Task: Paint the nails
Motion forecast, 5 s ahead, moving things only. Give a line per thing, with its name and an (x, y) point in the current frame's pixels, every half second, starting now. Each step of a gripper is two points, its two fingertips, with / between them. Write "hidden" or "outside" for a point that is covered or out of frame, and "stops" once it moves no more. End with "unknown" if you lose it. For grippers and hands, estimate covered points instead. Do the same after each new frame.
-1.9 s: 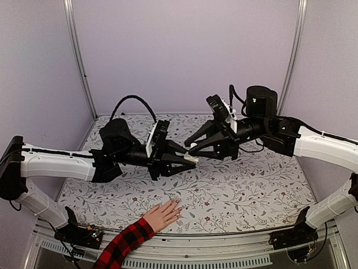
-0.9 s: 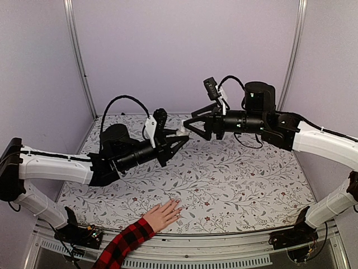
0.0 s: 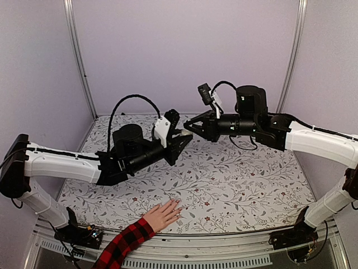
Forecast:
pale nail polish bottle: (186, 133) (190, 136) (192, 151) (193, 160) (190, 152) (187, 142) (185, 136) (183, 131) (184, 131) (184, 131) (187, 137)
white brush cap: (187, 125) (191, 128) (194, 142) (195, 150) (192, 143) (190, 133) (188, 127) (187, 122) (187, 123) (187, 123) (189, 128)
robot's left gripper: (188, 133)/(192, 137) (193, 137)/(196, 142) (198, 152)/(197, 158) (199, 164)/(196, 170) (194, 156)/(193, 162) (188, 136)/(190, 140) (188, 131)/(192, 135) (185, 129)/(190, 133) (186, 129)/(190, 133) (187, 130)/(192, 133) (191, 137)/(193, 142)
robot's right gripper: (185, 125)/(187, 124) (188, 129)/(189, 127) (191, 143)/(190, 139) (193, 154)/(190, 150) (193, 149)/(188, 132) (186, 120)/(194, 109) (184, 124)/(192, 118) (184, 125)/(189, 122) (185, 124)/(188, 123) (185, 125)/(187, 124) (187, 131)/(188, 129)

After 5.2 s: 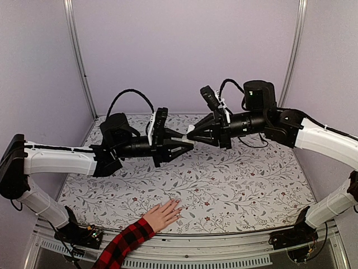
pale nail polish bottle: (188, 141) (187, 151) (189, 151) (189, 147) (188, 142) (187, 138) stops
white brush cap: (190, 131) (190, 140) (192, 141) (192, 137) (191, 133) (190, 129) (190, 128) (190, 129) (191, 129) (191, 127) (192, 125)
robot's left gripper: (193, 142)/(193, 147) (193, 153)/(191, 159) (195, 152)/(194, 158) (194, 146)/(194, 151) (191, 140)/(193, 145) stops
robot's right gripper: (188, 135)/(188, 132) (189, 145)/(188, 142) (189, 147)/(188, 139) (188, 147)/(188, 132) (188, 137)/(191, 126) (187, 133)/(189, 128) (188, 132)/(189, 129) (187, 132)/(188, 130) (189, 131)/(190, 129) (189, 130)/(190, 127) (191, 126)/(192, 123)

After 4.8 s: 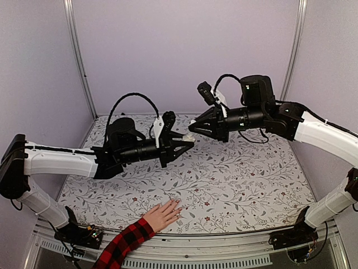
pale nail polish bottle: (189, 139) (189, 139) (189, 140) (188, 140) (188, 140) (184, 139) (169, 133) (163, 130) (161, 130) (159, 130) (154, 132)
white brush cap: (192, 126) (193, 124) (192, 126) (193, 124) (196, 121) (201, 127) (207, 157) (201, 178) (196, 189) (194, 189) (193, 191)
robot's left gripper: (191, 139)/(193, 144) (191, 139)/(193, 144) (191, 140)/(193, 145) (190, 141)/(192, 145) (190, 140)/(192, 145) (185, 138)/(187, 143) (169, 134)/(172, 137) (163, 131)/(166, 134) (162, 130)/(165, 133) (161, 131)/(165, 134) (152, 129)/(155, 131)
robot's right gripper: (190, 128)/(191, 125) (191, 126)/(192, 123) (190, 128)/(191, 125) (191, 126)/(192, 123) (194, 122)/(196, 119) (199, 127)/(200, 125) (206, 161)/(208, 159) (200, 179)/(202, 178) (193, 190)/(195, 189) (192, 188)/(193, 187) (192, 187)/(194, 186)

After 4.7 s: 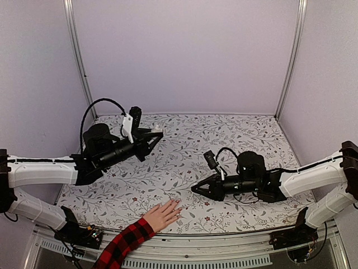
pale nail polish bottle: (157, 130) (151, 133) (145, 136) stops
white brush cap: (194, 189) (192, 194) (190, 198) (188, 199) (186, 199) (183, 200) stops
robot's left gripper: (158, 131)/(161, 134) (149, 136)/(153, 138) (146, 140)/(150, 142) (147, 139)/(151, 141) (149, 139)/(152, 142) (146, 137)/(150, 139) (146, 138)/(150, 140) stops
robot's right gripper: (192, 189)/(194, 188) (191, 190)/(192, 189) (190, 197)/(191, 196) (186, 200)/(188, 198) (185, 200)/(187, 199) (181, 199)/(183, 198) stops

